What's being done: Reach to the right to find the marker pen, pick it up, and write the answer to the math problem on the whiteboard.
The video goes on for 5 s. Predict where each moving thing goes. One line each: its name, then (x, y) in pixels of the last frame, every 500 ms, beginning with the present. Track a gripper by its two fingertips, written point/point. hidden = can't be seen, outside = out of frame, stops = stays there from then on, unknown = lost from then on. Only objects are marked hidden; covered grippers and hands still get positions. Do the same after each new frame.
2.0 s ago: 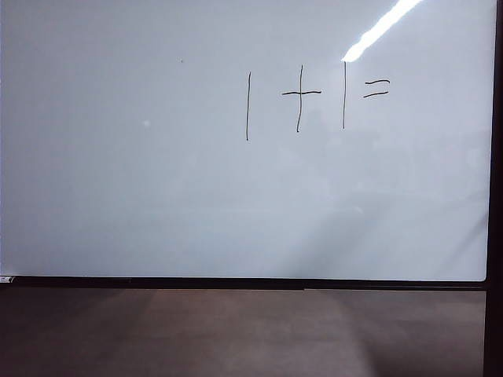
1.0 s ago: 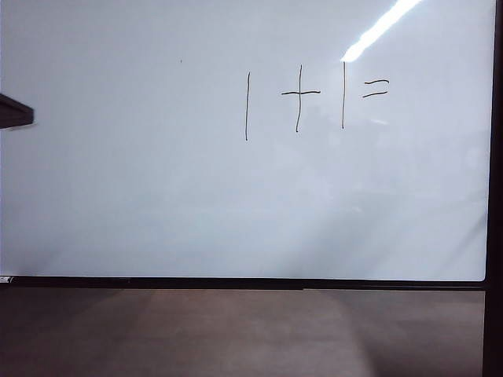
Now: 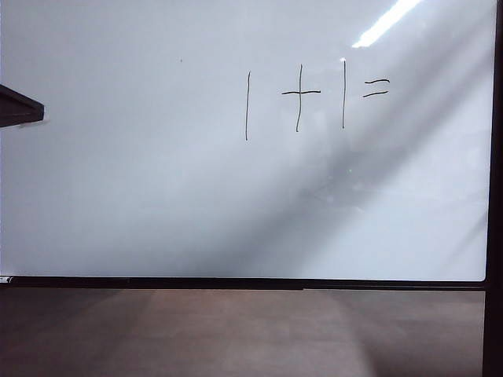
marker pen: hidden hidden hidden hidden hidden hidden hidden hidden (458, 77) (439, 70) (433, 72)
robot's left gripper: (36, 111)/(36, 111) (36, 112)/(36, 112) (36, 112)/(36, 112) (36, 112)/(36, 112) (36, 112)/(36, 112) (36, 112)/(36, 112) (22, 118)/(22, 118) stops
robot's right gripper: outside outside outside outside outside outside outside outside (467, 80)/(473, 83) (444, 64)/(449, 67) (438, 79)/(443, 82)

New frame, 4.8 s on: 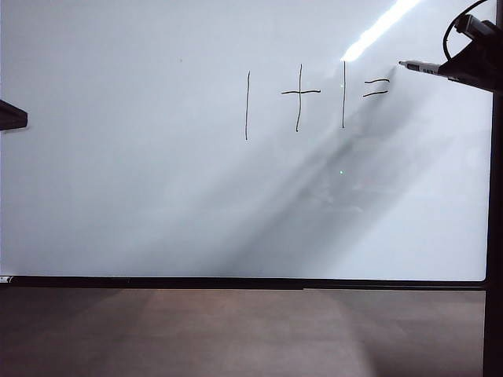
marker pen: (433, 69) (432, 77) (453, 78) (460, 85) (462, 103) (443, 120) (421, 117) (423, 115) (447, 114) (443, 110) (429, 108)
robot's right gripper: (440, 72)/(445, 75) (438, 81)/(443, 84) (450, 81)/(455, 84) (468, 84)/(474, 86) (466, 107)/(471, 109) (450, 125)/(455, 128) (426, 123)/(431, 126) (426, 121)/(431, 124) (452, 122)/(458, 125) (463, 121)/(468, 124) (428, 113)/(433, 116)

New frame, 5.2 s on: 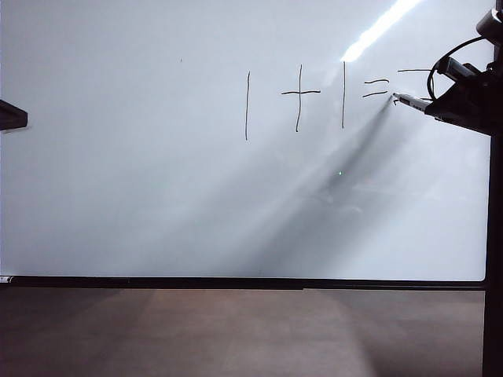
marker pen: (424, 107) (425, 116) (424, 144) (436, 152) (463, 146) (489, 124) (499, 73) (500, 64) (498, 70) stops
robot's left gripper: (21, 119)/(21, 119) (21, 119)/(21, 119) (21, 119)/(21, 119) (21, 119)/(21, 119) (21, 119)/(21, 119) (21, 119)/(21, 119) outside outside stops
robot's right gripper: (426, 113)/(431, 116) (428, 120)/(433, 123) (426, 143)/(431, 146) (432, 160)/(438, 163) (479, 159)/(485, 162) (497, 139)/(501, 142) outside outside outside outside outside

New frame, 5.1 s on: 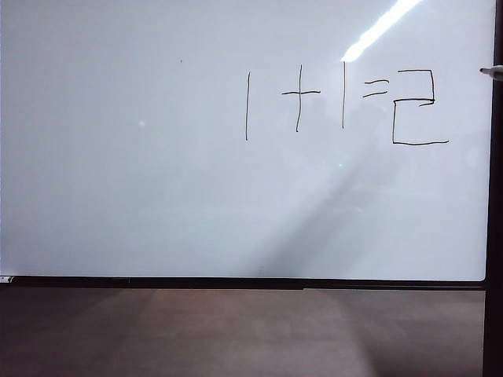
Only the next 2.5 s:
marker pen: (496, 73) (498, 33) hidden hidden hidden hidden

